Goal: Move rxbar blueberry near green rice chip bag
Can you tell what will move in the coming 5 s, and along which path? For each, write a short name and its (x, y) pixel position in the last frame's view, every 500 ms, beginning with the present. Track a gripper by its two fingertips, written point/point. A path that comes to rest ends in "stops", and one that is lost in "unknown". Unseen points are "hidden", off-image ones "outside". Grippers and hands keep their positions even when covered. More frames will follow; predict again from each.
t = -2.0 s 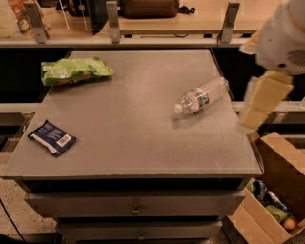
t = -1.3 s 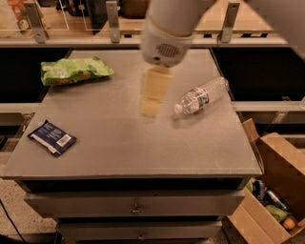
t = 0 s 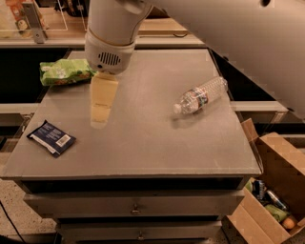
robot gripper with yellow fingers: (98, 126)/(106, 51) (83, 133)/(94, 61) (80, 133)/(91, 62) (69, 146)/(81, 76) (61, 160)/(76, 91) (54, 171)/(73, 103) (46, 169)/(70, 104) (40, 168)/(66, 105) (40, 168)/(62, 108) (43, 165)/(60, 115) (45, 159)/(58, 122)

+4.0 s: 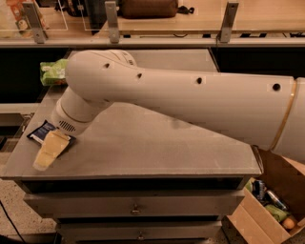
dark blue rxbar blueberry: (51, 139) (51, 139) (51, 139) (49, 140) (49, 142) (49, 140) (50, 128) (54, 112) (65, 98) (72, 94) (79, 91)
robot gripper with yellow fingers: (40, 168)/(62, 108) (43, 165)/(60, 115) (45, 159)/(58, 122) (46, 153)/(56, 130) (47, 152)/(56, 133) (47, 150)/(55, 132) (47, 138)/(56, 120) (52, 121)/(59, 104) (62, 106)/(70, 91) (70, 101)/(77, 87) (77, 97)/(84, 84)

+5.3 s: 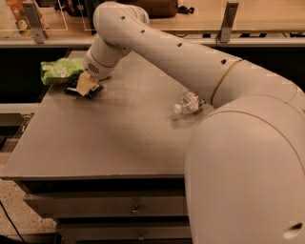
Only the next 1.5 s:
robot gripper with yellow fingers: (81, 94)/(89, 81) (79, 97)/(93, 75) (77, 97)/(97, 63) (77, 95)/(97, 57)

